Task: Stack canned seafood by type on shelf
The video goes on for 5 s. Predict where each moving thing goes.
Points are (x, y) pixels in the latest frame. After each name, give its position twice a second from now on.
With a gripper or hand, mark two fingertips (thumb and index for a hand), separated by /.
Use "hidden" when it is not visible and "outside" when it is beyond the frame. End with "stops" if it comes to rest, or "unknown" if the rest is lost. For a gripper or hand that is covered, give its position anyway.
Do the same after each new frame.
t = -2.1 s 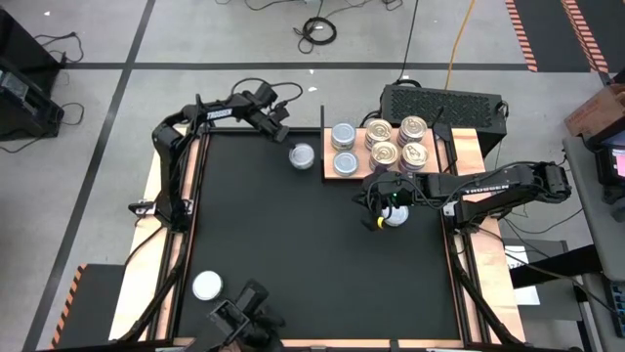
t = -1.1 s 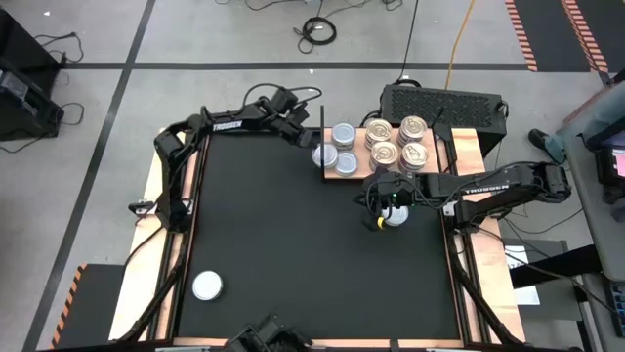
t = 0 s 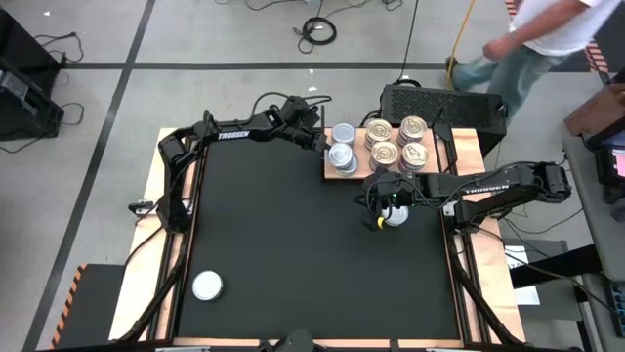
small silver can: (341, 156) (342, 157) (341, 162) (339, 182) (337, 203) (337, 203) (336, 203) (336, 203) (335, 203) (337, 206) (337, 210)
left gripper: (329, 151)/(332, 148) (330, 152)/(332, 149) (328, 155)/(332, 149) (315, 159)/(323, 150) (295, 170)/(309, 161) (283, 209)/(304, 198) (278, 212)/(300, 201) (274, 213)/(297, 198) (274, 217)/(300, 203) (311, 215)/(314, 204) (321, 218)/(325, 204)
right gripper: (360, 220)/(353, 199) (360, 220)/(353, 199) (360, 220)/(353, 199) (360, 220)/(353, 199) (361, 221)/(353, 201) (358, 225)/(350, 204) (344, 217)/(340, 197) (337, 213)/(335, 195) (339, 211)/(337, 197) (345, 207)/(346, 201) (344, 210)/(347, 204)
passerby's left hand: (484, 47)/(487, 58) (459, 14)/(463, 25) (442, 15)/(444, 25) (424, 19)/(426, 30) (412, 18)/(415, 28) outside outside outside outside outside outside

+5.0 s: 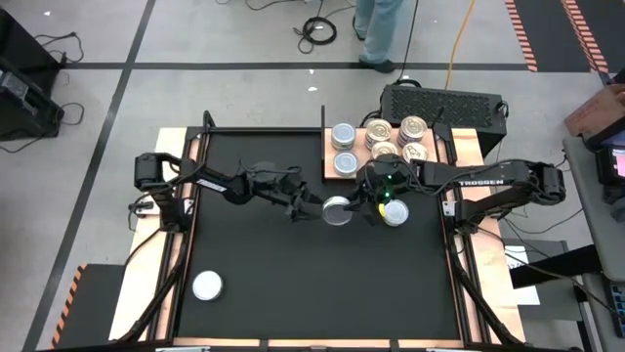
small silver can: (337, 210) (337, 210) (337, 209) (338, 212) (339, 216) (354, 200) (359, 176) (352, 166) (349, 163) stops
left gripper: (321, 218)/(325, 204) (325, 216)/(328, 207) (328, 214)/(331, 209) (330, 216)/(332, 212) (331, 220)/(334, 217) (347, 206)/(350, 203) (355, 182)/(358, 178) (350, 171)/(351, 166) (347, 167)/(349, 162) (345, 164)/(347, 158) (345, 162)/(348, 156)
right gripper: (344, 210)/(347, 204) (343, 209)/(347, 204) (343, 208)/(347, 203) (352, 207)/(355, 197) (366, 204)/(369, 186) (381, 209)/(381, 190) (396, 216)/(393, 197) (400, 218)/(397, 199) stops

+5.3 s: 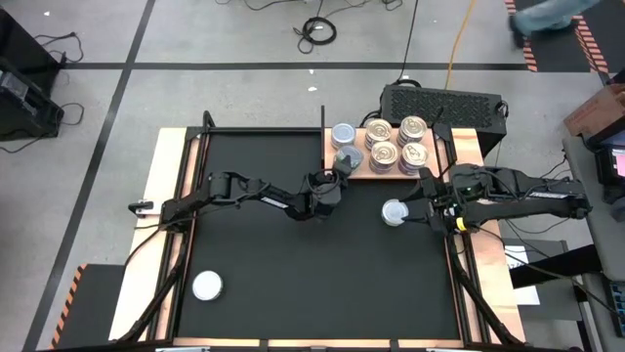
left gripper: (346, 161)/(349, 155) (347, 162)/(349, 156) (347, 162)/(350, 157) (349, 164)/(352, 159) (352, 166)/(354, 160) (355, 168)/(356, 162) (356, 173)/(358, 167) (359, 172)/(361, 165) (361, 172)/(362, 164) (362, 172)/(362, 164) (366, 175)/(357, 169)
right gripper: (400, 218)/(398, 200) (386, 203)/(382, 190) (371, 188)/(366, 179) (364, 180)/(358, 174) (362, 177)/(357, 171) (359, 174)/(355, 169) (360, 174)/(356, 169) (363, 177)/(360, 171) (364, 177)/(361, 171) (364, 173)/(361, 168) (365, 170)/(361, 165)

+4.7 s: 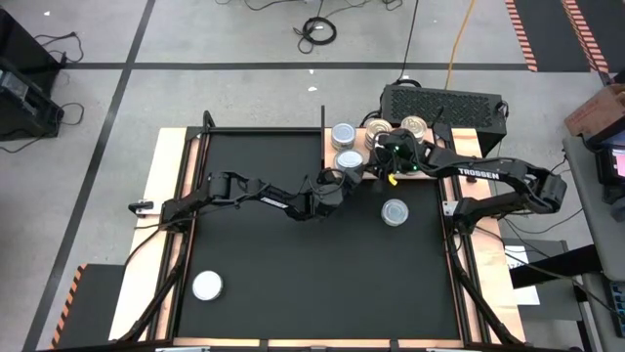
small silver can: (207, 286) (207, 286) (207, 286) (207, 286) (207, 286) (207, 286) hidden (207, 286) (215, 282) (236, 271) (254, 262)
left gripper: (362, 172)/(362, 164) (368, 177)/(353, 172) (372, 190)/(347, 182) (364, 219)/(336, 193) (314, 253)/(302, 220) (253, 285)/(266, 256) (217, 308)/(240, 286) (197, 300)/(215, 290) (202, 291)/(219, 283) (225, 279)/(240, 268) (242, 264)/(254, 252)
right gripper: (364, 172)/(361, 167) (365, 169)/(361, 164) (369, 168)/(365, 162) (381, 191)/(377, 182) (383, 222)/(384, 207) (367, 247)/(378, 220) (348, 281)/(365, 244) (334, 302)/(351, 259) (329, 308)/(346, 264) stops

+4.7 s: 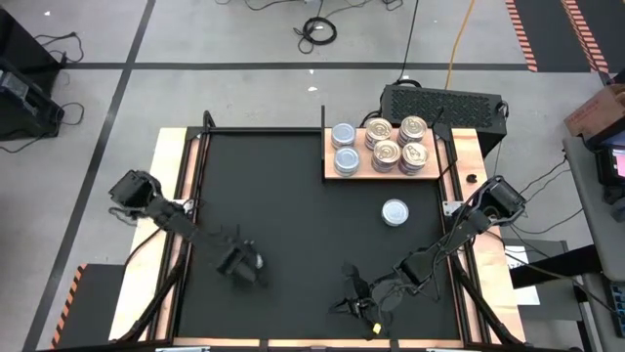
small silver can: (251, 262) (257, 261) (258, 261) (282, 260) (294, 259) (295, 258) (295, 258) (295, 258) (296, 258) (296, 259) (296, 265)
left gripper: (240, 271)/(254, 257) (243, 260)/(254, 249) (242, 273)/(257, 258) (265, 272)/(282, 259) (277, 266)/(290, 251) (279, 255)/(288, 244) (281, 254)/(290, 246) (282, 257)/(291, 249) (283, 260)/(291, 251) stops
right gripper: (328, 311)/(345, 264) (331, 308)/(346, 263) (337, 311)/(348, 266) (339, 310)/(349, 265) (341, 303)/(353, 260) stops

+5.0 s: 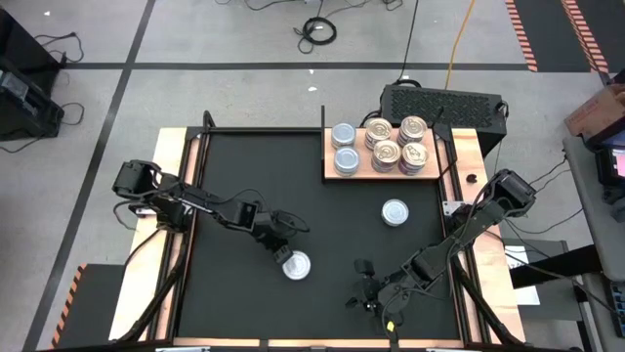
small silver can: (296, 265) (311, 259) (315, 222) (318, 182) (315, 149) (292, 146) (293, 182) (293, 182) (293, 182) (296, 182) (300, 179)
left gripper: (286, 261)/(292, 254) (298, 255)/(304, 249) (301, 217)/(307, 212) (304, 177)/(309, 173) (302, 144)/(306, 140) (278, 138)/(283, 134) (270, 167)/(276, 163) (272, 175)/(278, 169) (277, 179)/(283, 172) (284, 181)/(289, 174) (289, 176)/(293, 171)
right gripper: (345, 306)/(355, 262) (348, 302)/(359, 260) (356, 297)/(367, 255) (365, 292)/(375, 250) (371, 288)/(381, 246) (372, 287)/(382, 245) (369, 282)/(380, 241) (366, 280)/(377, 238) (353, 249)/(372, 219) (344, 222)/(372, 197) (343, 218)/(373, 191)

